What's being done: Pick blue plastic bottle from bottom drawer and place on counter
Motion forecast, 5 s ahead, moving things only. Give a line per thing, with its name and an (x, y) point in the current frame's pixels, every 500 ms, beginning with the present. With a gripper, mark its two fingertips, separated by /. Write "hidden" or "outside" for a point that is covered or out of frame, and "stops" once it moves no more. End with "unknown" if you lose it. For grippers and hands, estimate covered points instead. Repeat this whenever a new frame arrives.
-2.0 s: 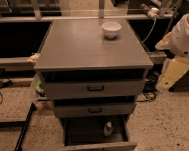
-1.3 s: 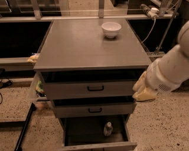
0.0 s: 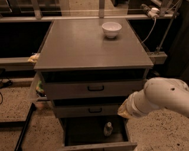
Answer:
robot gripper: (118, 114)/(119, 111) (119, 122)/(120, 119) (120, 126)/(120, 123) (119, 127)/(120, 125) (118, 129)/(119, 126) (118, 130)/(119, 128) (118, 132)/(119, 130) (118, 133)/(118, 131) (118, 132)/(118, 130) (118, 131)/(118, 129) (117, 135)/(119, 124)

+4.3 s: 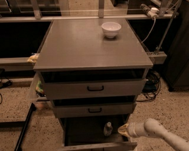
clear plastic bottle with white cap: (108, 129) (108, 129) (108, 129) (108, 129) (108, 129) (108, 129) (108, 129) (108, 129) (108, 128) (110, 127) (112, 125)
robot gripper: (118, 131)/(118, 129) (117, 133)/(118, 126) (117, 138)/(120, 120) (117, 141)/(120, 117) (114, 140)/(116, 117) (111, 140)/(113, 117) (108, 139)/(111, 118) (106, 135)/(108, 120) (107, 133)/(109, 122) (109, 132)/(111, 121) (111, 129)/(114, 118)

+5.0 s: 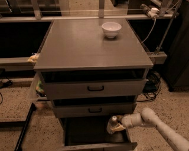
clear plastic bottle with white cap: (112, 125) (113, 123) (114, 119) (117, 108) (118, 99) (118, 97) (119, 90) (121, 68) (123, 50) (121, 47) (117, 41)
robot gripper: (111, 129)/(114, 118) (112, 128)/(114, 116) (113, 124)/(116, 111) (115, 113)/(118, 100) (117, 104)/(119, 91) (117, 102)/(119, 88) (118, 96)/(120, 81) (120, 74)/(123, 56) (121, 58)/(124, 37) (118, 54)/(122, 35) (115, 47)/(118, 30)

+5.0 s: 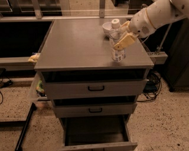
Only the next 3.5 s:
robot gripper: (115, 47)/(118, 30) (113, 44)/(116, 28) (112, 43)/(116, 28) (111, 42)/(116, 29) (112, 41)/(118, 29) stops

